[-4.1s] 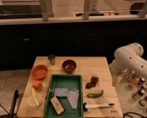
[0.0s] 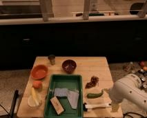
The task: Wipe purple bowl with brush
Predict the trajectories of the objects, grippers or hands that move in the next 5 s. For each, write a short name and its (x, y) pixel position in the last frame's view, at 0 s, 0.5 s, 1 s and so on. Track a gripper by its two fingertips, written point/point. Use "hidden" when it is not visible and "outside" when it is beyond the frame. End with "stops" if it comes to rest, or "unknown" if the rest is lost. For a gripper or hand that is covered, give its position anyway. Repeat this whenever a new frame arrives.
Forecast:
white dish brush with black bristles: (98, 106) (98, 106) (98, 106) (98, 106) (98, 106) (98, 106) (98, 106) (98, 107) (98, 107) (99, 105) (101, 102)
robot's right gripper: (115, 111)/(106, 91) (114, 113)/(105, 94) (112, 113)/(104, 95) (111, 114)/(102, 96) (109, 114)/(100, 96) (109, 115)/(99, 97) (108, 117)/(97, 100) (105, 116)/(95, 103) (101, 111)/(98, 108) (101, 110)/(100, 109) (104, 107)/(104, 106)

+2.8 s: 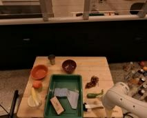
white dish brush with black bristles: (98, 106) (98, 106) (98, 108) (99, 106) (100, 103) (101, 101) (102, 99) (101, 96) (99, 93) (97, 90) (95, 87)
robot's right gripper: (109, 117)/(98, 99) (107, 117)/(95, 101) (102, 113)/(97, 106) (100, 110)/(99, 109) (103, 108)/(103, 107) (105, 106)/(104, 104) (105, 100)/(104, 99) (106, 97)/(105, 96) (102, 91)/(101, 90) (97, 86)/(97, 85) (94, 81)/(93, 80)

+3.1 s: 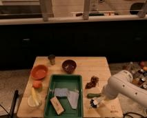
white dish brush with black bristles: (103, 98) (101, 95) (98, 92) (96, 89) (94, 86) (92, 83) (90, 80) (88, 77) (86, 74) (83, 71) (81, 67)
robot's right gripper: (105, 99)/(104, 98) (105, 95)/(104, 94) (100, 90)/(99, 89) (96, 85)/(96, 84) (93, 81)/(92, 80) (91, 77)/(90, 76) (89, 74)/(88, 73) (89, 71)/(88, 71) (88, 70)/(87, 69) (86, 69)/(85, 68) (84, 68)/(83, 68)

